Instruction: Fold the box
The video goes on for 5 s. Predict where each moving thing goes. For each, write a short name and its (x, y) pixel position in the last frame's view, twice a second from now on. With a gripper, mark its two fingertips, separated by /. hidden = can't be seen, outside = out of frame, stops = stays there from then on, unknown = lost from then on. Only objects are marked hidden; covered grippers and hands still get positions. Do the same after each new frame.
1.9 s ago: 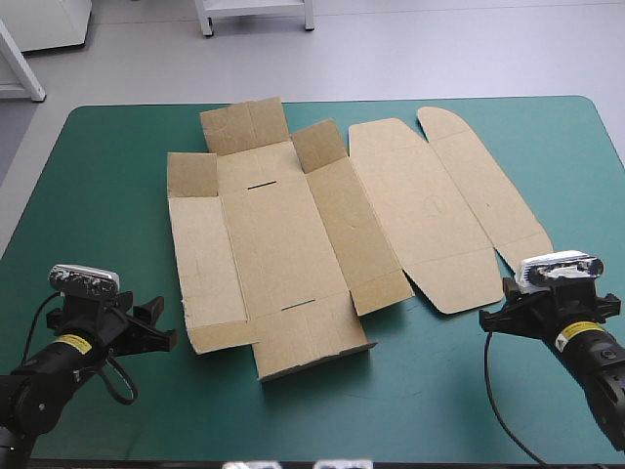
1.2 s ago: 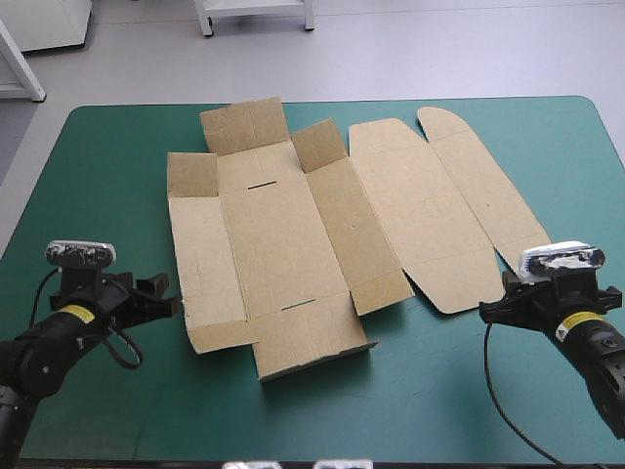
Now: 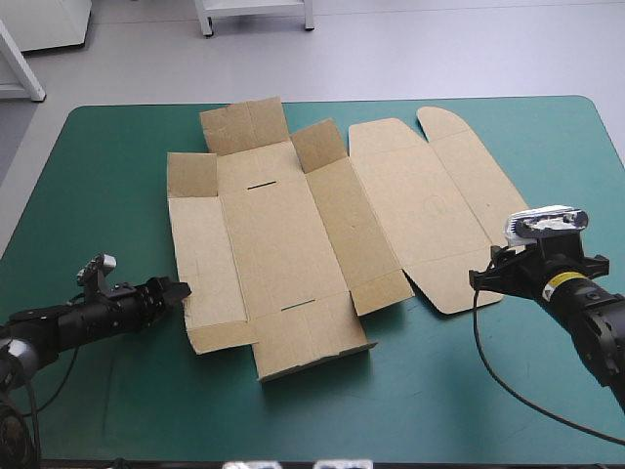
brown cardboard box: (342, 232) (342, 231) (344, 230) (346, 227) (356, 247) (329, 281) (320, 271) (335, 270) (343, 274) stops
left gripper: (186, 284)/(190, 291) (205, 278)/(203, 287) (213, 275)/(208, 283) (204, 255)/(201, 261) (202, 230)/(198, 235) (207, 213)/(203, 214) (244, 179)/(243, 175) (279, 177)/(279, 172) (292, 187)/(292, 182) stops
right gripper: (493, 247)/(530, 243) (493, 247)/(530, 243) (493, 247)/(530, 243) (493, 247)/(530, 243) (493, 247)/(530, 243) (492, 247)/(530, 243) (491, 251)/(528, 247) (486, 246)/(520, 244) (486, 229)/(511, 229) (485, 177)/(505, 178) (478, 108)/(496, 109)

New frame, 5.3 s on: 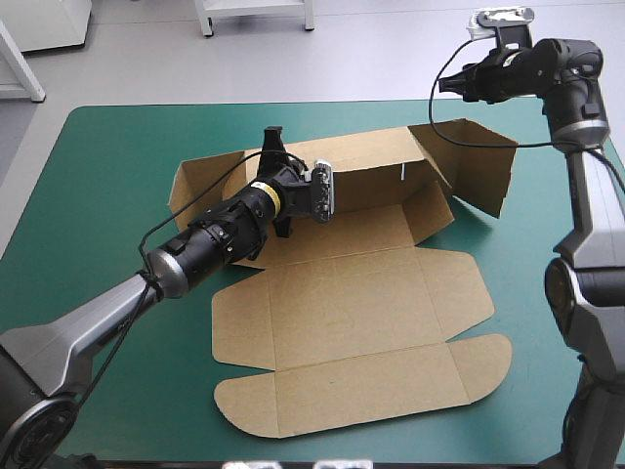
brown cardboard box: (344, 275) (344, 275) (341, 276) (337, 276) (339, 275) (339, 275) (335, 276) (332, 277) (327, 278) (321, 280) (314, 281)
right gripper: (466, 68)/(484, 70) (452, 117)/(469, 119) (450, 132)/(467, 134) (449, 141)/(464, 143) (454, 144)/(465, 148) (468, 144)/(476, 148) (488, 141)/(492, 146) (507, 138)/(508, 143) (505, 145)/(506, 150) (481, 169)/(482, 174) (457, 193)/(458, 198)

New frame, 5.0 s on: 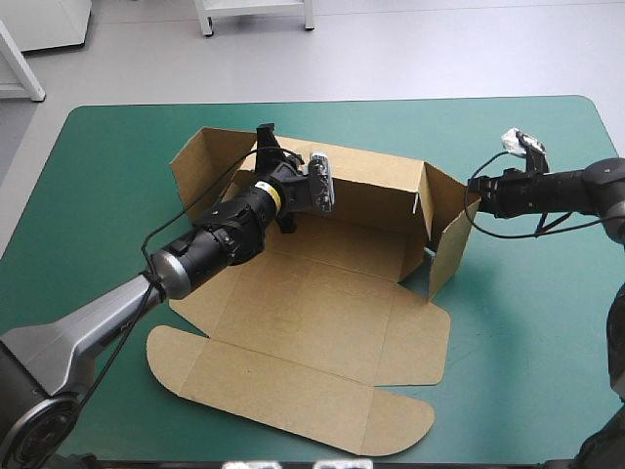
brown cardboard box: (313, 281) (311, 282) (308, 283) (306, 284) (306, 284) (309, 284) (313, 280) (318, 275) (322, 274) (324, 278) (335, 297)
left gripper: (293, 186)/(293, 181) (293, 186)/(293, 181) (294, 187)/(294, 182) (294, 187)/(294, 182) (294, 187)/(294, 182) (298, 187)/(298, 182) (299, 184)/(299, 179) (297, 180)/(296, 175) (298, 181)/(297, 176) (301, 183)/(299, 176) (326, 204)/(318, 180)
right gripper: (455, 194)/(456, 199) (450, 207)/(451, 212) (446, 220)/(447, 225) (419, 233)/(420, 238) (395, 244)/(397, 248) (393, 235)/(395, 239) (386, 218)/(389, 222) (383, 197)/(388, 199) (392, 186)/(402, 184) (393, 177)/(407, 175) (393, 180)/(401, 178)

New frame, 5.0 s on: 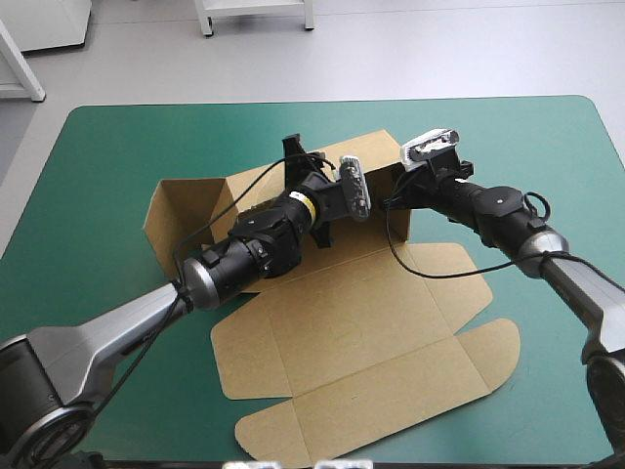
brown cardboard box: (336, 298) (338, 299) (344, 298) (368, 301) (402, 308) (401, 298) (398, 286) (397, 280) (397, 279) (397, 279) (387, 237)
left gripper: (327, 205)/(319, 180) (298, 159)/(272, 132) (160, 125)/(143, 117) (90, 148)/(86, 147) (101, 174)/(97, 172) (109, 177)/(105, 175) (125, 178)/(121, 176) (144, 179)/(141, 177) (146, 179)/(142, 177) (146, 179)/(142, 177) (179, 174)/(177, 171)
right gripper: (393, 180)/(400, 178) (393, 180)/(400, 178) (402, 176)/(410, 174) (428, 171)/(435, 170) (462, 168)/(469, 167) (454, 170)/(461, 168) (457, 156)/(471, 152) (470, 131)/(496, 124) (443, 183)/(473, 177) (450, 188)/(458, 186) (458, 148)/(465, 147)

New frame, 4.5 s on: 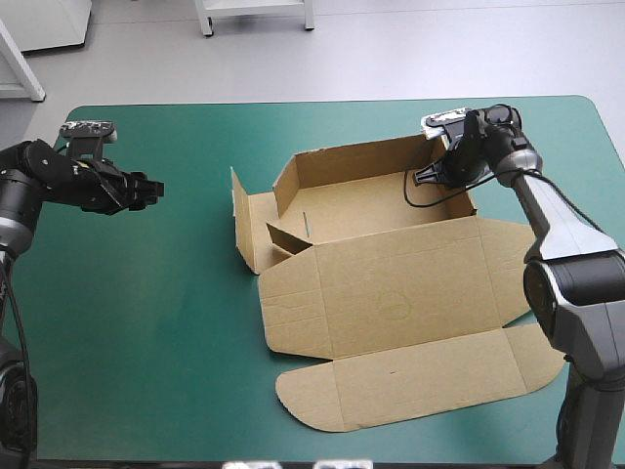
brown cardboard box: (397, 279) (387, 235) (377, 191) (381, 193) (387, 198) (397, 206) (392, 210) (386, 213) (384, 221) (385, 231) (373, 239)
left gripper: (146, 179)/(142, 177) (180, 174)/(178, 171) (215, 169)/(214, 165) (239, 156)/(238, 153) (260, 148)/(259, 144) (296, 125)/(295, 120) (301, 123)/(299, 119) (303, 123)/(300, 120) (304, 134)/(300, 132) (293, 145)/(288, 144) (287, 147)/(281, 147)
right gripper: (450, 189)/(458, 187) (458, 146)/(465, 146) (466, 104)/(472, 105) (467, 103)/(473, 104) (467, 105)/(473, 106) (469, 106)/(474, 107) (463, 111)/(469, 111) (458, 116)/(464, 117) (448, 125)/(454, 125) (445, 133)/(451, 133) (440, 144)/(446, 144)

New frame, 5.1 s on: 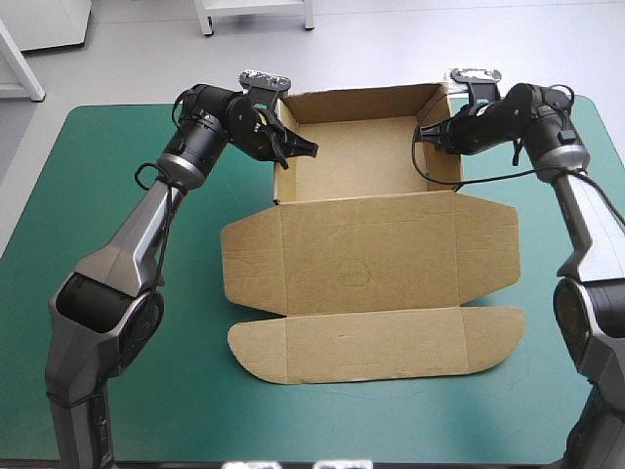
brown cardboard box: (371, 240) (360, 265) (351, 286) (348, 286) (349, 280) (349, 278) (350, 277) (350, 277) (391, 275) (463, 272) (497, 272)
left gripper: (286, 148)/(280, 148) (282, 170)/(277, 170) (283, 190)/(272, 189) (296, 189)/(262, 182) (281, 178)/(246, 172) (239, 218)/(203, 207) (196, 258)/(159, 243) (174, 313)/(137, 297) (168, 330)/(130, 314) (172, 321)/(133, 305) (169, 312)/(131, 296)
right gripper: (439, 146)/(445, 146) (430, 172)/(437, 172) (420, 196)/(432, 194) (409, 197)/(442, 190) (418, 179)/(452, 173) (427, 173)/(461, 167) (436, 168)/(470, 160) (420, 186)/(451, 181) (454, 188)/(476, 186) (525, 179)/(532, 178) outside

